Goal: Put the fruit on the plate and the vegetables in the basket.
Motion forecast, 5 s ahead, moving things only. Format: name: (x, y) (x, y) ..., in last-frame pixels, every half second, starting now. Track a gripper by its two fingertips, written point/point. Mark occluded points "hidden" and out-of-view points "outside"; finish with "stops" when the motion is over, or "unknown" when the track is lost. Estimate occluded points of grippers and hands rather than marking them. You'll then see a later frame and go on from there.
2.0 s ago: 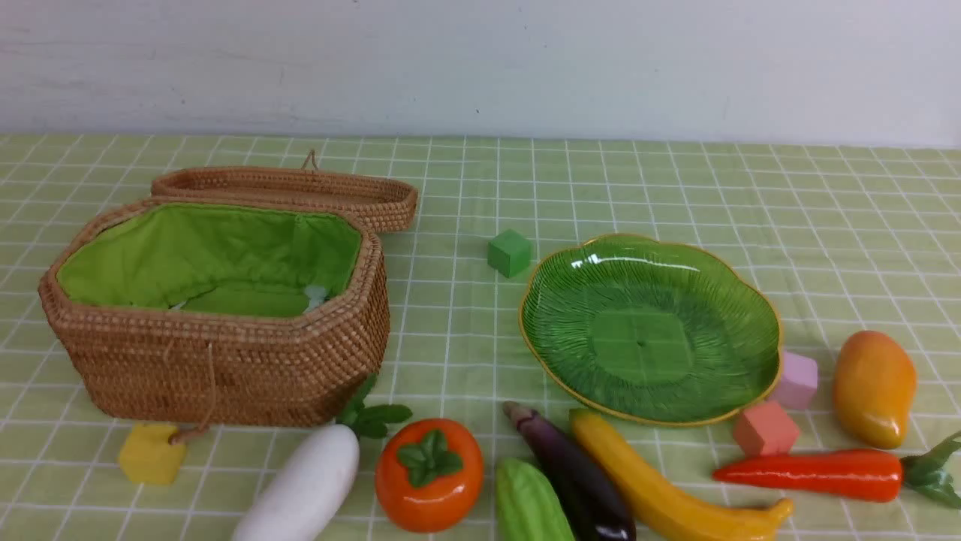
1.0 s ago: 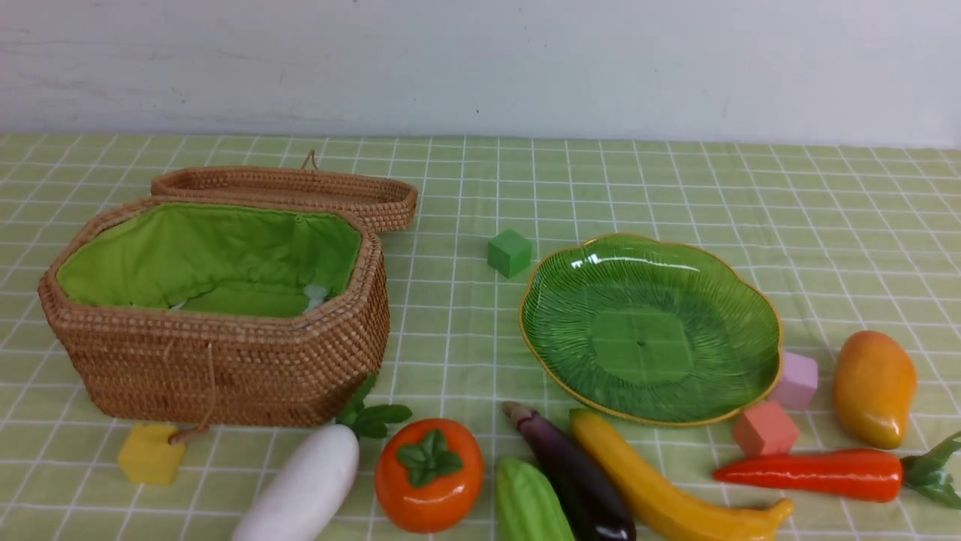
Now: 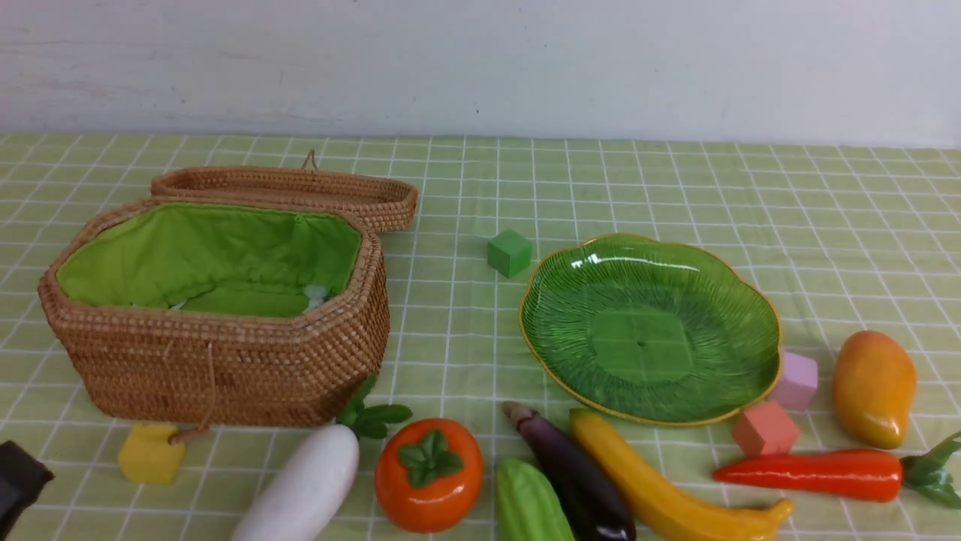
robot's left gripper: (19, 466)/(19, 466) (159, 470)/(159, 470) (165, 498)/(165, 498) (226, 533)/(232, 538) (228, 500)/(256, 522) (231, 480)/(255, 498) (212, 479)/(219, 484) (198, 473)/(204, 478) (223, 471)/(237, 485) (251, 481)/(310, 523) (259, 487)/(317, 529)

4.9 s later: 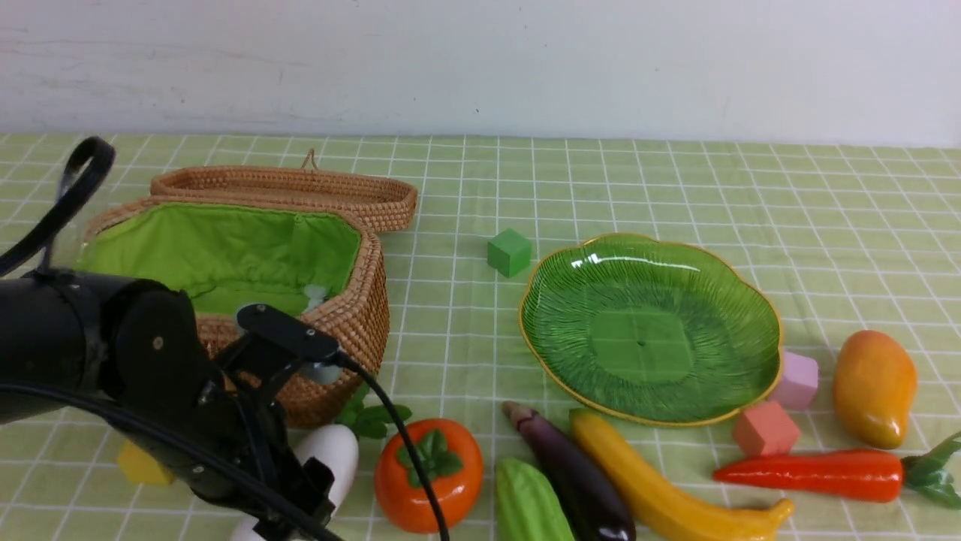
white radish with green leaves: (309, 478) (305, 475) (299, 467) (283, 421) (261, 337) (231, 242) (217, 234) (235, 273) (252, 307) (252, 307) hidden
robot's left gripper: (259, 487)/(318, 528) (263, 501)/(312, 538) (255, 495)/(305, 533) (241, 482)/(293, 528) (186, 351)/(238, 417) (156, 209)/(194, 275) (152, 200)/(179, 263) (137, 173)/(182, 249) (159, 281)/(160, 281) (342, 453)/(342, 453) (414, 447)/(465, 499)

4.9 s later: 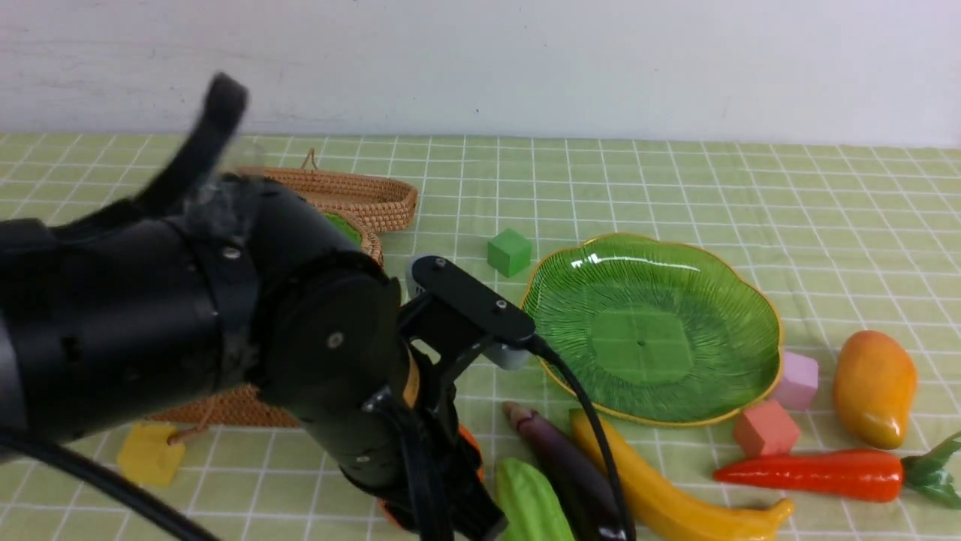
orange persimmon: (429, 475) (428, 476) (420, 467) (421, 467) (434, 445) (519, 341) (616, 300) (650, 332) (658, 351) stops
robot's left gripper: (410, 474)/(441, 504) (418, 446)/(479, 516) (415, 453)/(463, 521) (416, 453)/(450, 503) (416, 434)/(457, 483) (508, 319)/(543, 374) (634, 288)/(660, 335) (632, 278)/(666, 341) (590, 241)/(608, 255) (501, 460)/(501, 460) (490, 503)/(570, 534)

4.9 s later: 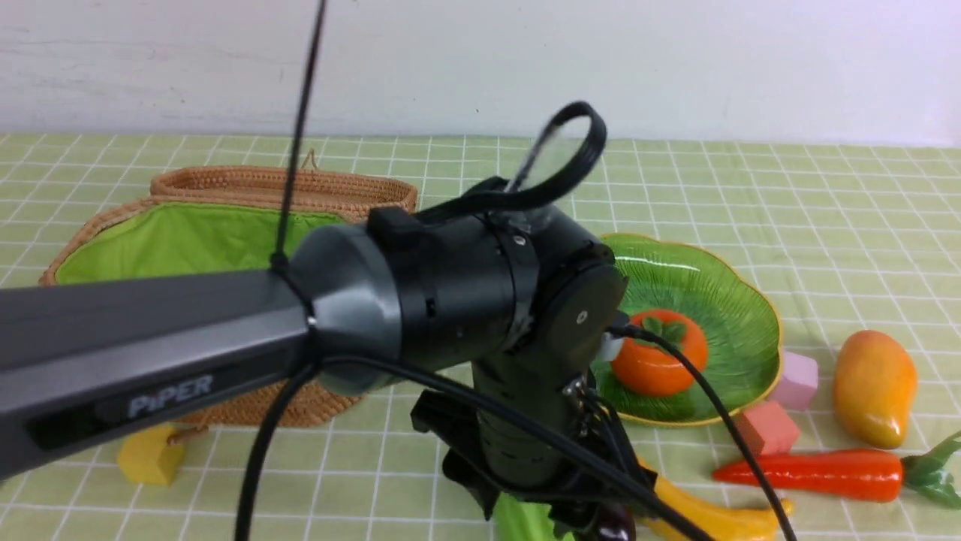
green gourd: (533, 514) (521, 516) (508, 518) (448, 432) (358, 288) (233, 194) (186, 191) (189, 200) (189, 197) stops
robot's left gripper: (498, 499)/(560, 524) (496, 539)/outside (463, 539)/outside (431, 511)/outside (342, 284)/(393, 341) (142, 201)/(189, 248) (126, 192)/(157, 243) (143, 205)/(171, 254) stops

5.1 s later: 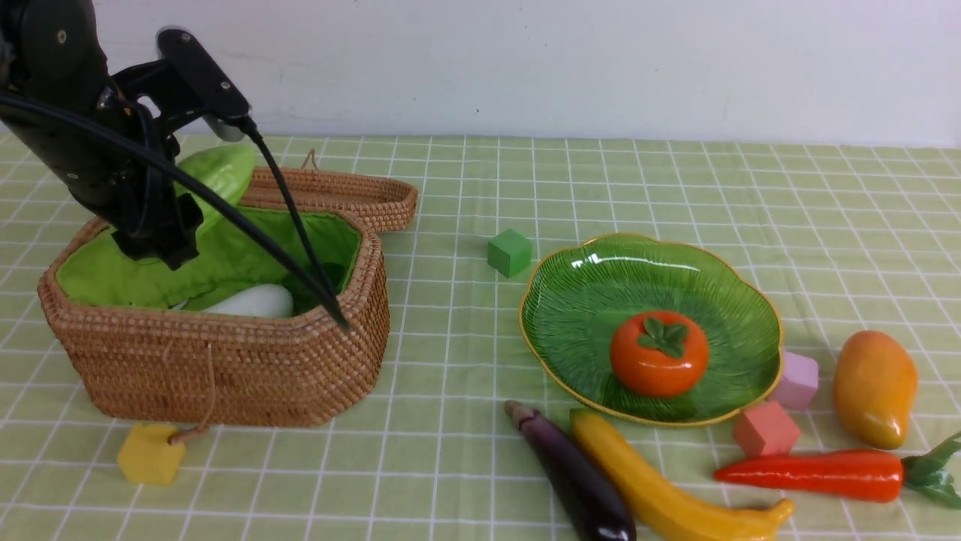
green gourd: (197, 192) (273, 277) hidden (303, 311) stops
robot's left gripper: (148, 202)/(183, 249) (148, 192)/(195, 248) (302, 279)/(302, 279) (426, 399)/(426, 399) (242, 512)/(242, 512) (144, 494)/(144, 494) (143, 501)/(143, 501) (140, 509)/(140, 509) stops
robot's right gripper: outside outside outside outside (778, 503)/(787, 496) (583, 509)/(611, 485) (540, 498)/(580, 459) (538, 494)/(576, 454) (539, 495)/(582, 453) (532, 499)/(578, 456) (530, 516)/(576, 472)

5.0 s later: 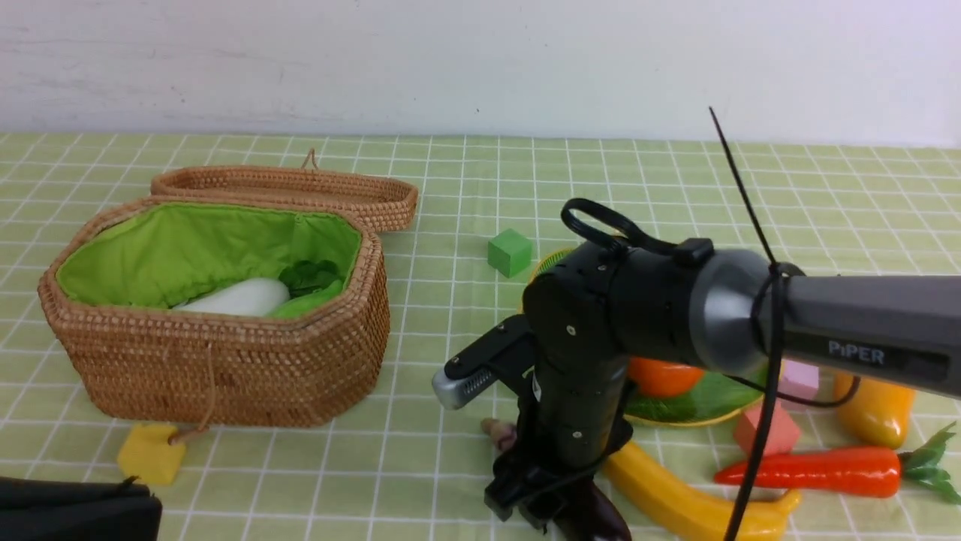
purple eggplant: (566, 491) (551, 471) (541, 426) (423, 273) (286, 196) (249, 221) (244, 293) (233, 320) stops
robot's left gripper: (137, 514)/(138, 514) (139, 509)/(140, 510) (146, 461)/(146, 462) (35, 293)/(37, 294) outside outside outside (84, 379)/(86, 382) (149, 534)/(150, 539) outside outside
robot's right gripper: (530, 516)/(576, 472) (526, 520)/(561, 488) (504, 442)/(544, 412) (395, 284)/(440, 261) (218, 192)/(259, 165) (204, 212)/(241, 184) (240, 267)/(289, 217) (496, 181)/(496, 181) (747, 506)/(778, 470) (663, 533)/(702, 483) (665, 539)/(683, 509)

